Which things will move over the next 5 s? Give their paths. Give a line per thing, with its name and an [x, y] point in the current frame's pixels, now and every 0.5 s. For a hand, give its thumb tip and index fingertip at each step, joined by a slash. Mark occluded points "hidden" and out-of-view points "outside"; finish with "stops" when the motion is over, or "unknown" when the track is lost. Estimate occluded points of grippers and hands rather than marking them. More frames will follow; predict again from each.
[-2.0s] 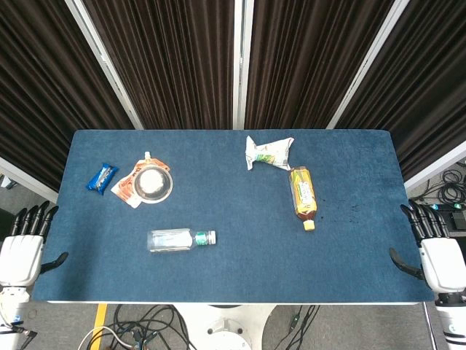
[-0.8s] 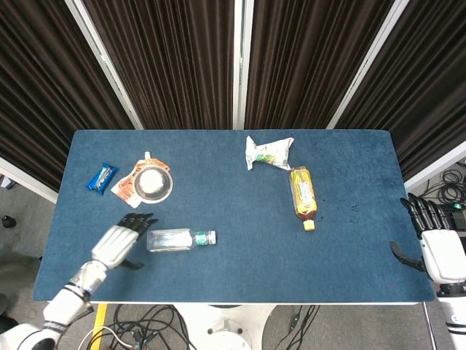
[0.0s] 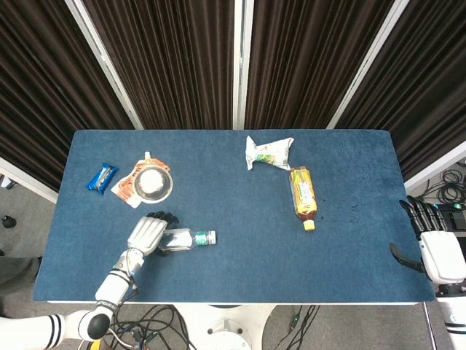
clear plastic bottle with green label: [179, 240] [186, 238] [211, 234] [230, 234] stops
white bottle cap: [212, 237] [218, 233] [247, 227] [267, 228] stops
left robot hand: [167, 254]/[178, 222] [175, 252]/[179, 227] [203, 248]/[207, 223] [221, 248]/[225, 221] stops
right robot hand: [391, 244]/[400, 201] [385, 241]/[395, 197] [329, 241]/[322, 199] [286, 245]/[269, 213] [281, 246]/[264, 217] [280, 246]/[263, 216] [281, 243]/[265, 213] [281, 242]/[265, 214] [279, 247]/[263, 217] [276, 257]/[258, 229] [280, 244]/[264, 215]

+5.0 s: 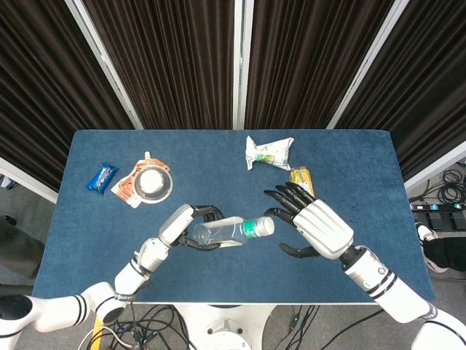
clear plastic bottle with green label: [229, 231] [228, 232] [227, 230] [227, 230] [227, 230] [227, 229] [227, 230] [227, 231] [227, 231] [225, 230] [212, 227]
white bottle cap: [267, 226] [267, 228] [267, 223] [267, 224] [267, 224] [267, 223] [268, 224] [268, 225] [267, 225] [269, 222] [284, 217]
left robot hand: [220, 245]/[224, 219] [219, 245]/[224, 219] [219, 242]/[223, 217] [219, 244]/[223, 218] [219, 243]/[222, 218] [219, 242]/[222, 217] [219, 244]/[222, 218] [219, 245]/[222, 219] [219, 244]/[222, 218] [217, 243]/[220, 218] [204, 239]/[207, 216]
right robot hand: [280, 244]/[264, 215] [280, 246]/[264, 217] [278, 253]/[261, 223] [276, 249]/[260, 220] [281, 244]/[265, 214] [279, 247]/[263, 217] [277, 243]/[261, 212] [275, 236]/[259, 210] [271, 234]/[258, 214] [272, 231]/[261, 213] [288, 227]/[277, 208]

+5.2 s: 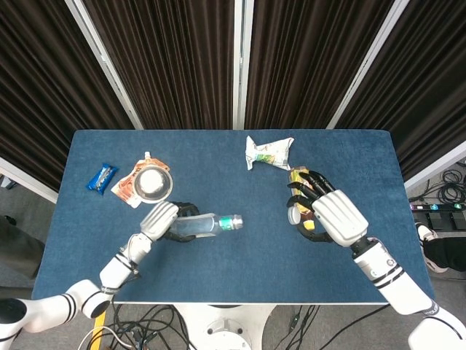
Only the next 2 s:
clear plastic bottle with green label: [204, 225] [197, 233] [178, 221] [152, 222] [150, 222]
white bottle cap: [293, 215] [295, 223] [279, 227] [266, 230] [257, 235]
left robot hand: [195, 237]/[199, 214] [183, 242]/[190, 220] [169, 232]/[178, 207] [149, 235]/[155, 205] [121, 231]/[125, 192]
right robot hand: [298, 225]/[288, 206] [299, 232]/[290, 214] [282, 235]/[273, 219] [277, 233]/[267, 215] [293, 226]/[280, 190]

